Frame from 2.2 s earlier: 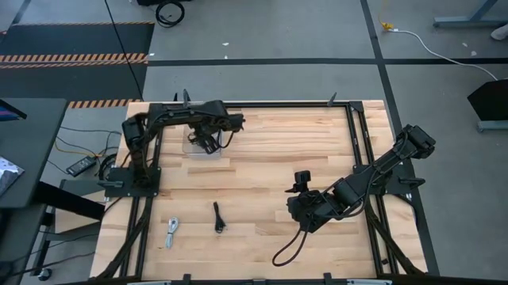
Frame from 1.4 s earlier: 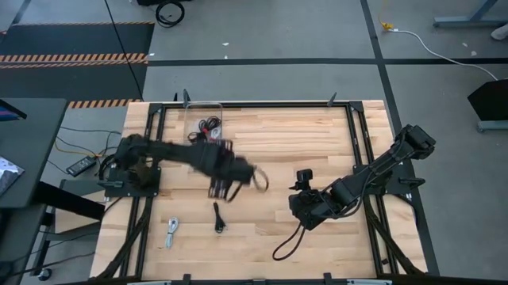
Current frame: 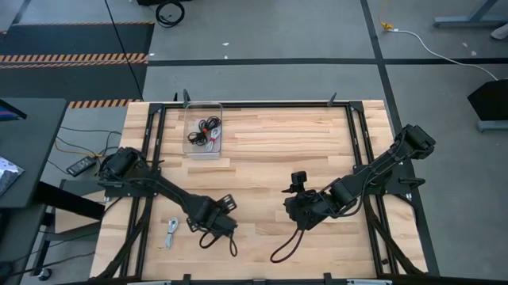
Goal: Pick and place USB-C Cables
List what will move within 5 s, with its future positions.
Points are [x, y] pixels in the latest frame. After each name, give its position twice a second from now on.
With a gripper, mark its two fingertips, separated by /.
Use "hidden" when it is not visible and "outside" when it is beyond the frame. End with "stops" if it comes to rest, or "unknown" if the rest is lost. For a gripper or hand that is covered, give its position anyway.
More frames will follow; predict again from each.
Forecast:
clear plastic container: [203, 131] [203, 131] [203, 131] [203, 131] [203, 131] [203, 131] [203, 131] [203, 131] [205, 140] [206, 148] [206, 149]
robot's left gripper: [223, 210]/[212, 217] [224, 211]/[218, 215] [222, 211]/[221, 212] [221, 186]/[221, 188] [215, 145]/[216, 147] [211, 126]/[213, 127] [199, 130]/[200, 131] [200, 130]/[202, 132] [201, 138]/[209, 145] [201, 150]/[207, 160] [206, 185]/[211, 195]

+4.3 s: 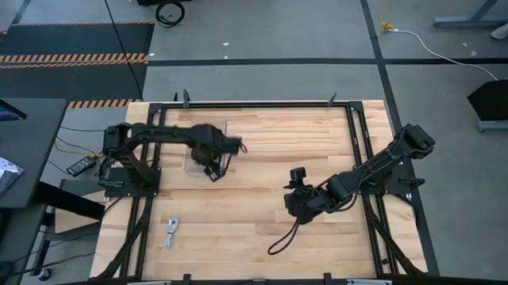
white bundled USB-C cable: [171, 232] hidden hidden hidden hidden hidden hidden hidden [210, 164] [212, 164] [216, 165]
robot's left gripper: [202, 160]/[208, 169] [212, 162]/[218, 172] [185, 206]/[195, 214] [171, 229]/[180, 236] [167, 231]/[176, 237] [176, 230]/[178, 232] [192, 202]/[194, 204] [202, 158]/[204, 160] [208, 154]/[211, 157] [211, 150]/[219, 157] [224, 146]/[233, 152]

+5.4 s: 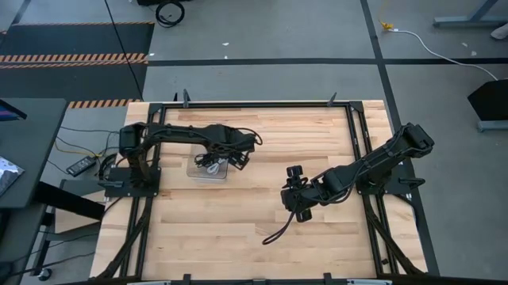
black bundled USB-C cable: hidden hidden hidden [259, 177] [268, 188] [269, 186] [266, 184] stops
white bundled USB-C cable: [216, 165] [219, 164] [226, 167] hidden hidden hidden hidden hidden hidden hidden [252, 184]
clear plastic container: [209, 153] [219, 152] [237, 152] [252, 168] [260, 179] [261, 178] stops
robot's left gripper: [225, 150]/[233, 156] [231, 155]/[235, 159] [245, 167]/[246, 167] [256, 189]/[256, 190] [261, 199]/[261, 200] [261, 197]/[261, 197] [259, 194]/[259, 195] [258, 193]/[258, 197] [258, 192]/[259, 197] [259, 191]/[259, 196] [250, 201]/[250, 207]
robot's right gripper: [286, 200]/[283, 188] [287, 200]/[285, 188] [307, 198]/[305, 187] [321, 212]/[319, 200] [331, 218]/[331, 206] [333, 221]/[334, 209] [332, 220]/[333, 208] [332, 220]/[333, 208] [332, 220]/[333, 208] [334, 225]/[335, 213] [326, 229]/[326, 216]

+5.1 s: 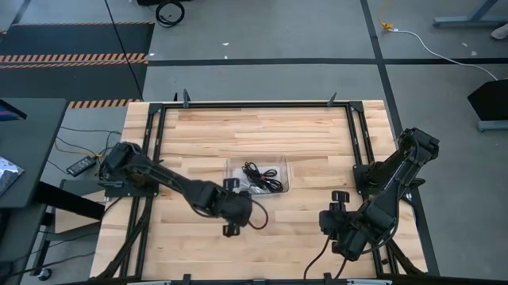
robot's left gripper: [244, 204]/[244, 209] [238, 199]/[238, 204] [237, 196]/[237, 201] [248, 209]/[248, 214] [271, 198]/[270, 203] [255, 174]/[255, 179] [249, 167]/[249, 168] [246, 163]/[246, 163] [220, 163]/[220, 163] [208, 164]/[208, 164] [209, 161]/[209, 162]
robot's right gripper: [326, 228]/[326, 215] [325, 227]/[325, 214] [325, 227]/[325, 214] [324, 226]/[324, 213] [308, 213]/[309, 200] [310, 188]/[311, 179] [303, 167]/[303, 167] [324, 153]/[324, 153] [333, 157]/[333, 157] [324, 177]/[324, 177] [319, 178]/[319, 178]

